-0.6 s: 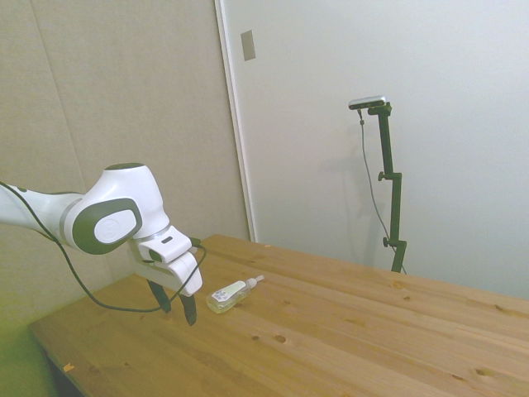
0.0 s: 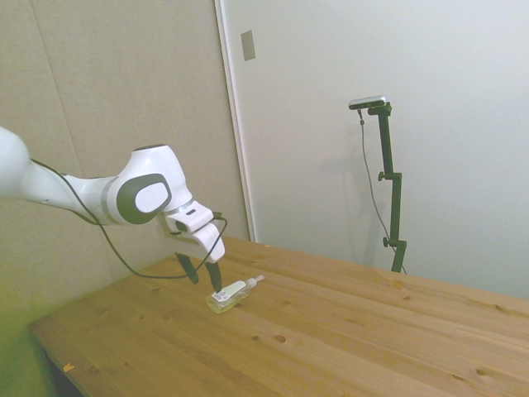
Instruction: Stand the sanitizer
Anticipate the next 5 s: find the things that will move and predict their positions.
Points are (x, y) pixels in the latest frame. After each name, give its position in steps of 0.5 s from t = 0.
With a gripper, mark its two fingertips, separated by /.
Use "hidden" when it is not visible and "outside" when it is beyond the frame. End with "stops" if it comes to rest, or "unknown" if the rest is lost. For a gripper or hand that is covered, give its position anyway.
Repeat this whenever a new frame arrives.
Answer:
clear sanitizer pump bottle: (231, 295) (231, 295) (231, 295) (231, 295) (231, 295) (234, 295) (239, 293) (256, 283) (277, 271) (286, 272) (287, 275)
gripper: (216, 291)/(196, 283) (252, 264)/(234, 259) (267, 274)/(250, 270) (270, 283)/(253, 278) (266, 285)/(254, 280) (263, 285)/(257, 283) (260, 284)/(258, 283) (275, 255)/(273, 255) (287, 239)/(286, 238) (291, 244)/(291, 243) (290, 246)/(290, 245)

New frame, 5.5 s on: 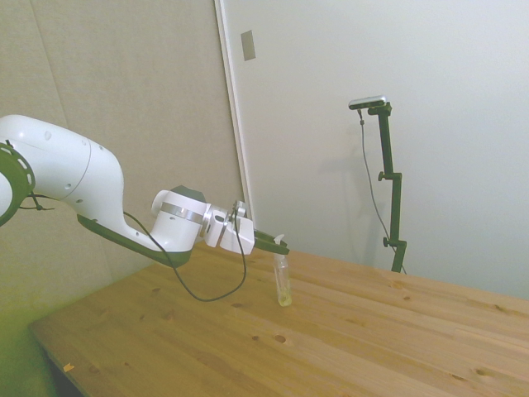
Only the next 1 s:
gripper: (284, 250)/(283, 246) (277, 257)/(271, 247) (238, 275)/(227, 264)

